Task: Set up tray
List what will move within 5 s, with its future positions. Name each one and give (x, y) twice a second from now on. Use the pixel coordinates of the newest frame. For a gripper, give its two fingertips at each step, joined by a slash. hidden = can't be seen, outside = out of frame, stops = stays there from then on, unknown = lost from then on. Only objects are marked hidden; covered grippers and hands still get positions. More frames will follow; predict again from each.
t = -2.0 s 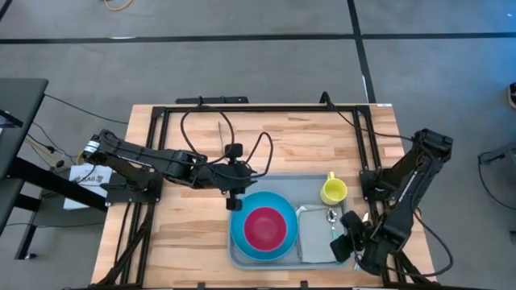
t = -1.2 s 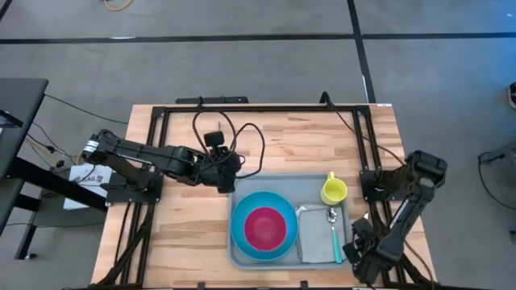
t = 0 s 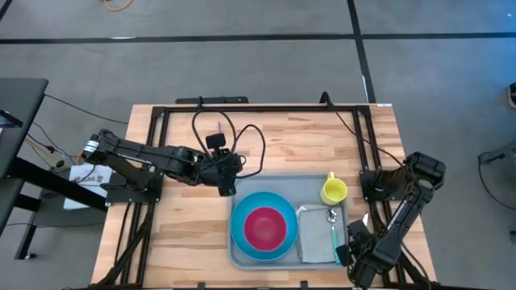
iridescent fork with teal handle: (223, 143) (223, 143) (223, 143) (223, 143) (223, 143) (223, 143) (246, 150) (271, 163) (281, 193) (284, 202) (286, 199)
robot's left gripper: (237, 157)/(239, 163) (236, 155)/(237, 161) (221, 132)/(223, 137) (216, 133)/(216, 138) (226, 152)/(224, 156) (227, 157)/(225, 161) (229, 158)/(229, 158) (268, 165)/(268, 165) (279, 209)/(279, 209) (278, 217)/(278, 217) (283, 210)/(283, 210)
robot's right gripper: (361, 247)/(365, 246) (360, 240)/(364, 238) (350, 230)/(354, 228) (333, 229)/(338, 223) (310, 232)/(318, 223) (309, 231)/(317, 222) (301, 218)/(309, 209) (293, 198)/(301, 190) (294, 196)/(302, 187) (292, 199)/(300, 189) (287, 195)/(296, 186)

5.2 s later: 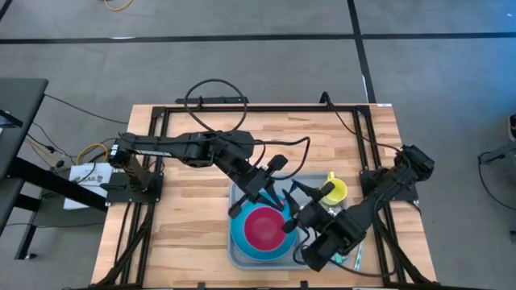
iridescent fork with teal handle: (286, 198) (285, 196) (284, 196) (285, 199) (286, 203) (289, 211) (293, 216) (306, 212) (319, 227) (322, 231) (322, 231)
robot's left gripper: (283, 210)/(283, 210) (283, 209)/(283, 209) (285, 206)/(285, 206) (284, 206)/(284, 206) (283, 205)/(282, 207) (286, 198)/(283, 205) (282, 198)/(279, 206) (274, 171)/(273, 180) (269, 171)/(267, 179) (269, 170)/(267, 178) (270, 162)/(268, 170)
robot's right gripper: (284, 189)/(292, 180) (275, 183)/(281, 177) (279, 184)/(280, 183) (279, 186)/(280, 186) (281, 191)/(281, 191) (284, 204)/(284, 204) (290, 209)/(290, 209) (310, 220)/(310, 220) (329, 236)/(329, 236) (334, 241)/(334, 241) (338, 239)/(338, 239)

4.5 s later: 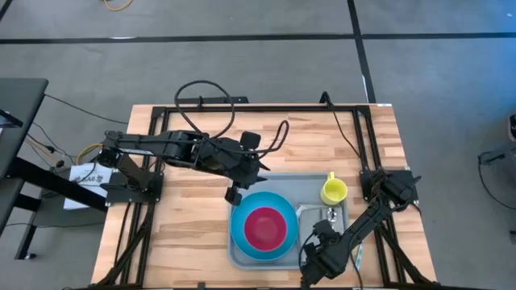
iridescent fork with teal handle: (322, 231) (322, 231) (322, 234) (321, 238) (321, 242) (323, 242) (325, 242) stops
robot's right gripper: (334, 241)/(334, 241) (338, 239)/(338, 239) (329, 242)/(329, 242) (336, 247)/(336, 247) (333, 251)/(334, 249) (332, 254)/(337, 246) (327, 255)/(332, 249) (330, 241)/(335, 235) (334, 237)/(339, 232) (324, 244)/(329, 239) (321, 249)/(326, 244)

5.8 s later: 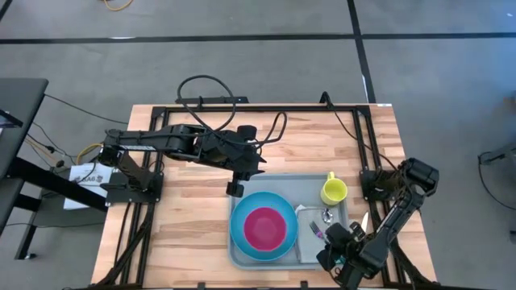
iridescent fork with teal handle: (328, 242) (327, 242) (327, 242) (325, 242) (322, 238) (317, 233) (316, 230) (317, 231) (318, 233) stops
robot's right gripper: (326, 242)/(331, 237) (325, 246)/(330, 241) (325, 245)/(330, 241) (323, 242)/(325, 240) (323, 239)/(323, 239) (319, 228)/(319, 228) (321, 229)/(321, 229) (318, 228)/(319, 228) (317, 227)/(320, 226) (335, 244)/(338, 244) (345, 256)/(349, 255)

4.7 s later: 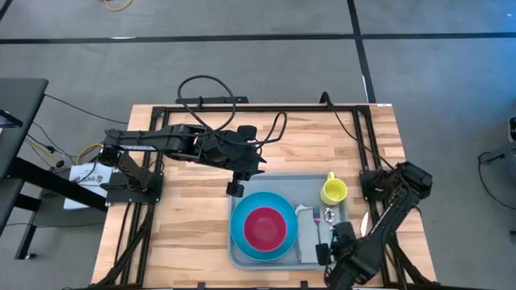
knife with teal handle: (361, 241) (361, 241) (361, 241) (361, 241) (360, 240) (358, 239) (355, 238) (353, 236) (352, 234) (352, 231) (352, 230)
spoon with teal handle: (333, 235) (333, 235) (333, 235) (333, 235) (333, 235) (333, 235) (333, 235) (329, 232) (325, 229) stops
yellow mug: (334, 190) (334, 190) (334, 190) (334, 190) (334, 190) (334, 190) (334, 190) (329, 187) (325, 184) stops
grey napkin: (319, 234) (319, 234) (319, 234) (319, 234) (319, 234) (319, 234) (319, 234) (315, 231) (312, 228) stops
robot's right gripper: (341, 247)/(345, 247) (349, 264)/(353, 264) (362, 275)/(367, 274) (360, 267)/(365, 266) (356, 267)/(361, 266) (358, 269)/(363, 268) (359, 265)/(363, 264) (349, 255)/(353, 255) (345, 252)/(349, 252) (354, 250)/(358, 250) (350, 245)/(354, 245)

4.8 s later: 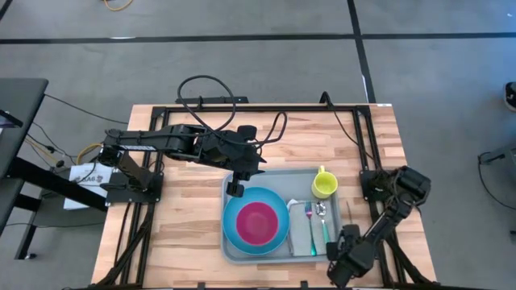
knife with teal handle: (352, 230) (352, 230) (352, 230) (352, 230) (352, 230) (353, 235) (355, 241) stops
robot's right gripper: (350, 246)/(355, 246) (350, 244)/(354, 244) (352, 244)/(356, 245) (354, 246)/(358, 246) (354, 247)/(356, 246) (355, 250)/(357, 250) (341, 257)/(341, 257) (352, 257)/(354, 257) (355, 254)/(364, 251) (353, 246)/(364, 242) (358, 250)/(369, 245)

